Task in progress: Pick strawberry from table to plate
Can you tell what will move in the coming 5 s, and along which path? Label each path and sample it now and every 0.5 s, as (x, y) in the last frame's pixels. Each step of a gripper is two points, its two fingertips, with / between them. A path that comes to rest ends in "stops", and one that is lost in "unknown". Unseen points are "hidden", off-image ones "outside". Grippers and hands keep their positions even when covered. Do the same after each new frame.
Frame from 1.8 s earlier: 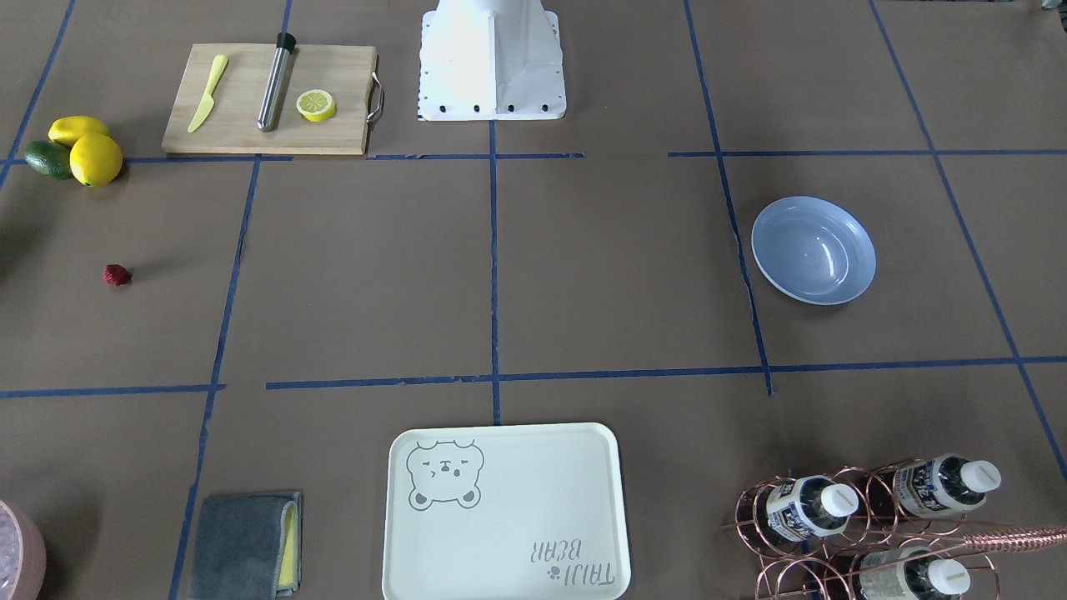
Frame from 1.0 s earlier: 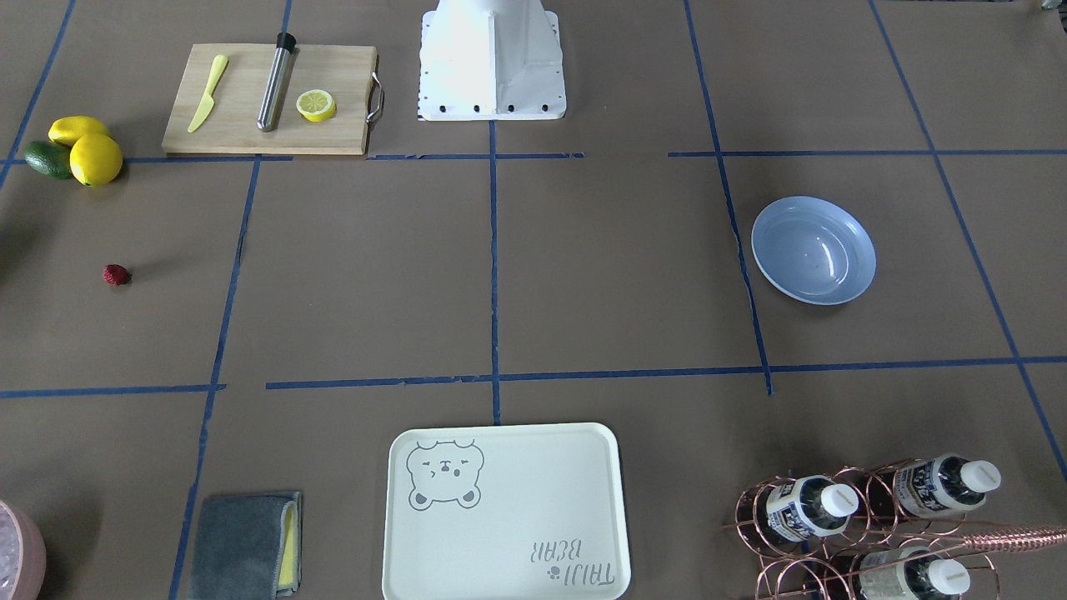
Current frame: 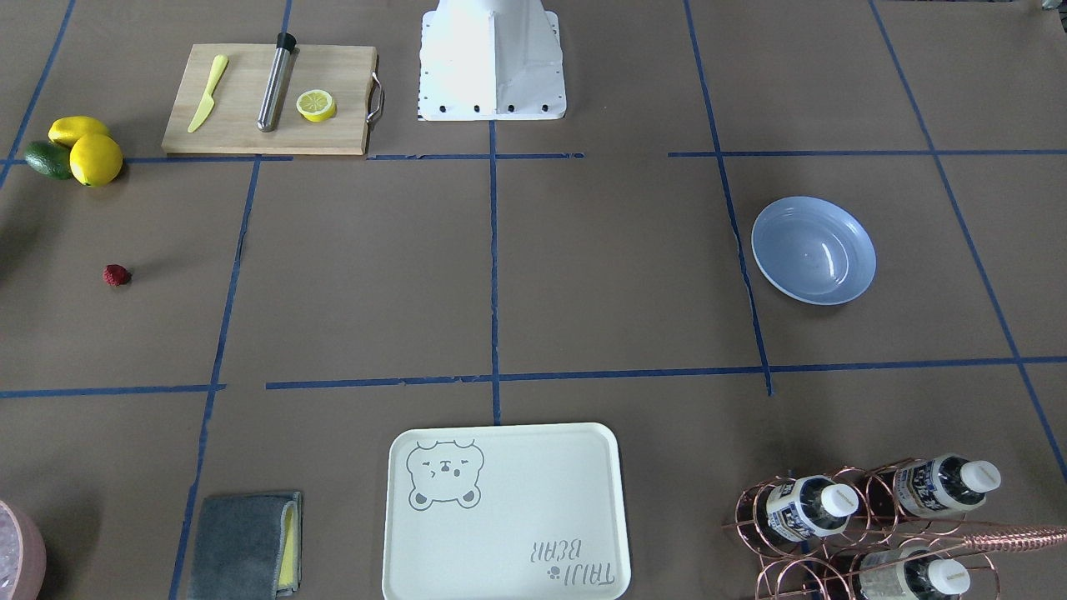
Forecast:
light blue plate: (814, 250) (814, 250) (814, 250) (806, 249) (788, 247) (732, 258) (657, 258) (573, 252) (500, 247) stops
robot's left gripper: outside (1016, 279)/(954, 247) (923, 276)/(883, 260) (867, 270)/(845, 261) (845, 264)/(843, 264) (806, 269)/(804, 268) (666, 300)/(665, 299) (572, 280)/(570, 279) (555, 269)/(553, 268) (554, 268)/(548, 266) (633, 294)/(581, 272)

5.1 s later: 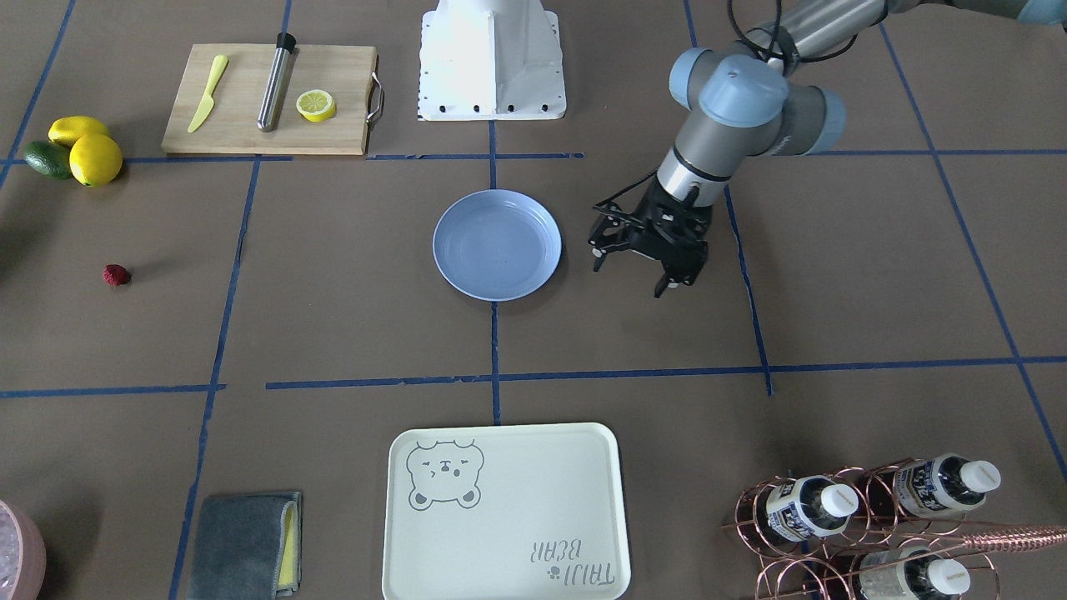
red strawberry: (117, 275) (117, 275) (117, 275) (117, 275) (117, 275) (117, 275) (127, 276) (231, 289) (343, 275) (458, 250) (503, 249)
robot's left gripper: (653, 299)/(598, 276) (955, 342)/(874, 317) outside outside stops
robot's right gripper: outside outside outside (64, 248)/outside (117, 255)/(54, 265) (134, 284)/(81, 293) (124, 292)/(103, 296) (216, 310)/(195, 314) (395, 276)/(373, 277) (491, 256)/(471, 256) (508, 261)/(489, 260)

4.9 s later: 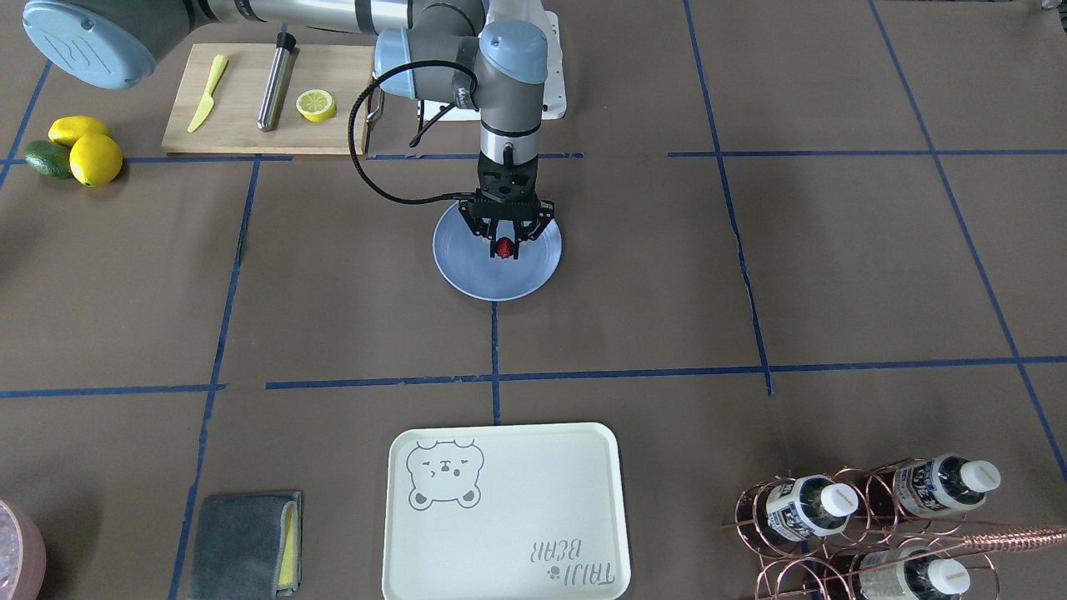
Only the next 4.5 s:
robot's right gripper: (509, 261)/(490, 260) (499, 263)/(480, 261) (506, 260)/(478, 258) (480, 261)/(418, 263) (211, 334)/(127, 347) outside outside outside stops

